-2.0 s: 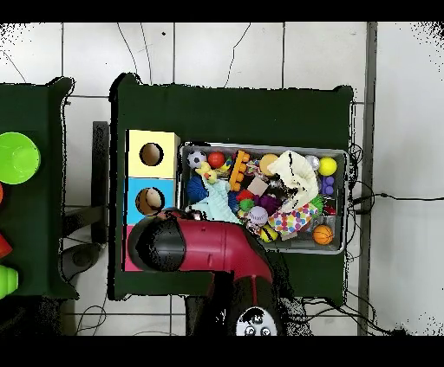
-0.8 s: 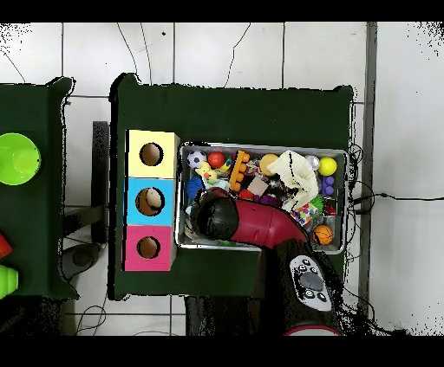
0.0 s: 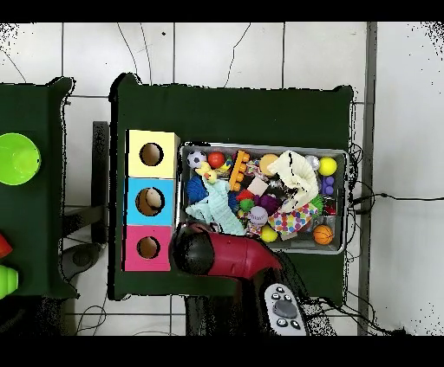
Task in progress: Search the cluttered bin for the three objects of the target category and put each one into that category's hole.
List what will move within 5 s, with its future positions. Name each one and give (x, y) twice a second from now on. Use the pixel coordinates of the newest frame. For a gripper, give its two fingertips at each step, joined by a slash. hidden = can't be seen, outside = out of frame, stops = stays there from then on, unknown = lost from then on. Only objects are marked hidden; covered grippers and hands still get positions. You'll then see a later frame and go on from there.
light blue cloth: (217, 209) (217, 209) (217, 209) (217, 208) (217, 202) (216, 195) (216, 193) stops
yellow plush toy: (207, 172) (207, 172) (207, 172) (207, 172) (209, 170) (210, 164) stops
blue spiky ball: (198, 189) (198, 189) (198, 189) (198, 189) (198, 185) (198, 179) (198, 177) hidden hidden hidden hidden
gripper: (194, 226)/(208, 225) (192, 237)/(206, 237) (194, 229)/(207, 228) (197, 212)/(210, 212) (201, 195)/(214, 195) (200, 183)/(213, 183) (199, 180)/(212, 180) (199, 173)/(213, 172) (196, 169)/(211, 169) (196, 172)/(210, 172) (199, 172)/(212, 172)

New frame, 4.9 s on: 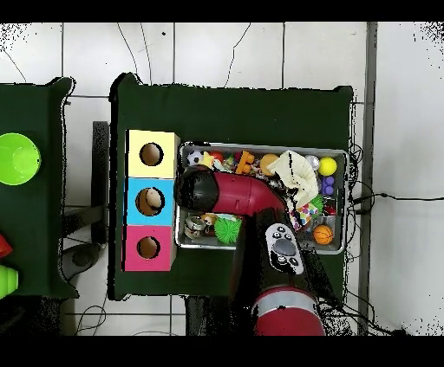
gripper: (197, 172)/(211, 172) (203, 170)/(216, 170) (204, 173)/(217, 174) (204, 172)/(217, 173) (203, 170)/(216, 170) (202, 161)/(215, 161) (200, 156)/(214, 157) (200, 159)/(213, 160) (199, 160)/(212, 160) (196, 157)/(209, 157) (194, 156)/(207, 156)

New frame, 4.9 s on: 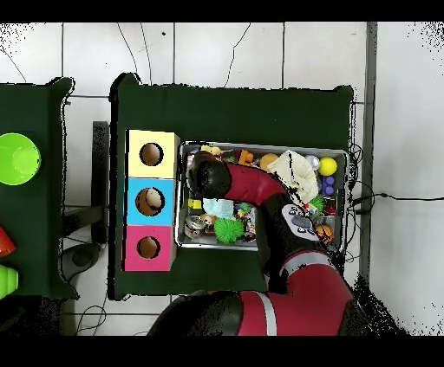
gripper: (194, 156)/(207, 156) (194, 159)/(207, 160) (194, 162)/(207, 166) (201, 170)/(213, 175) (204, 163)/(217, 167) (206, 146)/(220, 149) (200, 138)/(213, 140) (191, 134)/(205, 135) (187, 136)/(201, 136) (190, 143)/(203, 143) (195, 138)/(209, 138)

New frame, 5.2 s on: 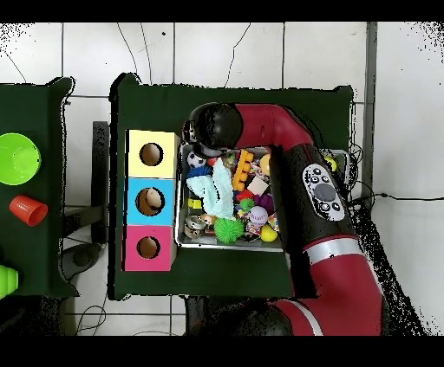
gripper: (197, 132)/(211, 132) (197, 125)/(211, 125) (199, 136)/(213, 135) (204, 150)/(218, 149) (206, 153)/(220, 152) (206, 153)/(220, 152) (204, 153)/(218, 151) (203, 154)/(216, 152) stops

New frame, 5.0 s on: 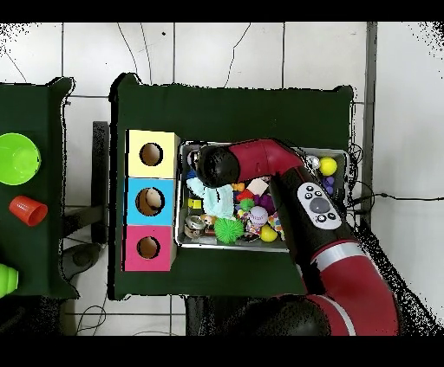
gripper: (202, 156)/(215, 153) (202, 156)/(215, 154) (203, 156)/(213, 154) (209, 155)/(209, 155) (203, 156)/(214, 155) (202, 157)/(215, 155) (205, 158)/(210, 157) (207, 158)/(207, 158) stops

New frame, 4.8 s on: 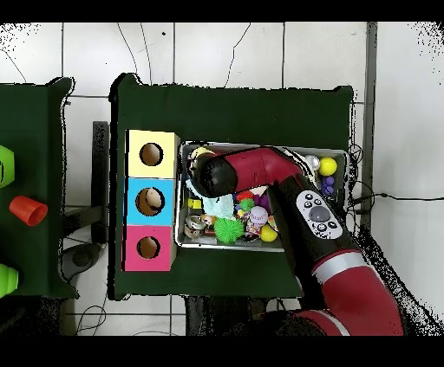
gripper: (205, 161)/(205, 161) (203, 160)/(203, 160) (196, 160)/(206, 159) (190, 165)/(205, 163) (191, 166)/(206, 164) (190, 173)/(204, 171) (186, 176)/(199, 175) stops

